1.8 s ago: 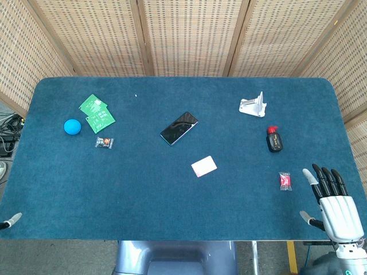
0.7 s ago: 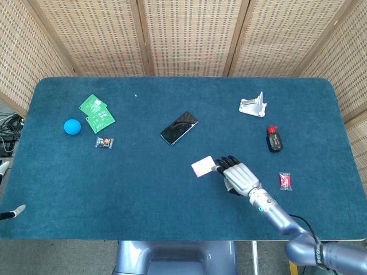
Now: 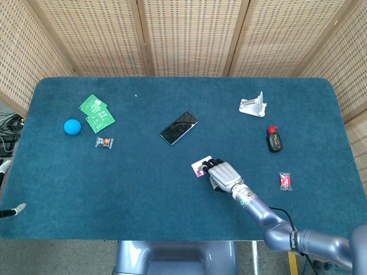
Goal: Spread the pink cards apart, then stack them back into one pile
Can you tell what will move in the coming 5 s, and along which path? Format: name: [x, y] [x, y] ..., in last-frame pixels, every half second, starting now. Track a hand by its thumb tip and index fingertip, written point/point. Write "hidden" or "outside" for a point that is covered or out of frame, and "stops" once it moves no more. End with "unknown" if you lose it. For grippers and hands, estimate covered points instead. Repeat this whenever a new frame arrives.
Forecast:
pink patterned card: [204, 166] [205, 170] [206, 185] [207, 192] stops
pink patterned card: [204, 166] [205, 168] [205, 170] [205, 171] [205, 171] [214, 167] [219, 166] [220, 169] [225, 175] [228, 178] [228, 178]
right robot hand: [211, 178]/[199, 168] [213, 183]/[201, 175] [215, 198]/[203, 189] [213, 194]/[199, 184] [206, 188]/[193, 176] [216, 182]/[204, 173] [233, 176]/[223, 165] [236, 178]/[226, 168] [241, 183]/[231, 173] [241, 182]/[229, 167] [228, 178]/[212, 154]

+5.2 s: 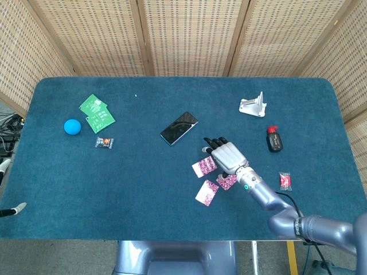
pink patterned card: [204, 166] [204, 166] [204, 166] [204, 167] [205, 169] [204, 172] [205, 186] [208, 194] stops
right robot hand: [219, 176]/[203, 150] [215, 176]/[201, 154] [211, 175]/[198, 156] [210, 175]/[196, 157] [210, 175]/[196, 158] [209, 177]/[195, 161] [212, 190]/[196, 174] [214, 198]/[198, 182] [213, 199]/[197, 184] [214, 199]/[198, 184] [214, 200]/[198, 187]

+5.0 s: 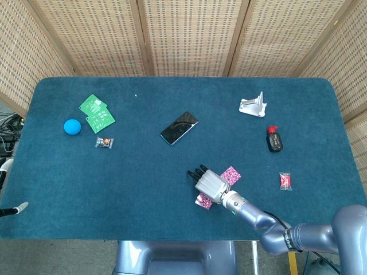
pink patterned card: [228, 178] [228, 178] [228, 178] [228, 178] [228, 178] [228, 179] [227, 179] [226, 180] [224, 182] [211, 186] [204, 192]
right robot hand: [214, 200]/[198, 187] [213, 201]/[197, 188] [210, 200]/[194, 188] [227, 188]/[208, 168] [241, 190]/[223, 170] [237, 189]/[220, 171] [235, 189]/[218, 171] [233, 189]/[216, 172] [229, 189]/[213, 172] [218, 191]/[201, 175] [205, 197]/[189, 185]

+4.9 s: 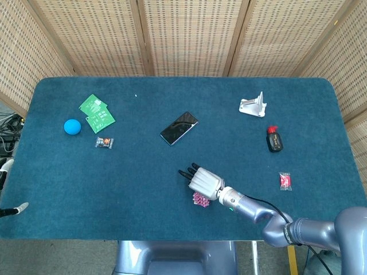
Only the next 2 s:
right robot hand: [206, 197]/[190, 184] [202, 200]/[188, 188] [203, 200]/[187, 187] [210, 196]/[192, 181] [258, 186]/[246, 151]

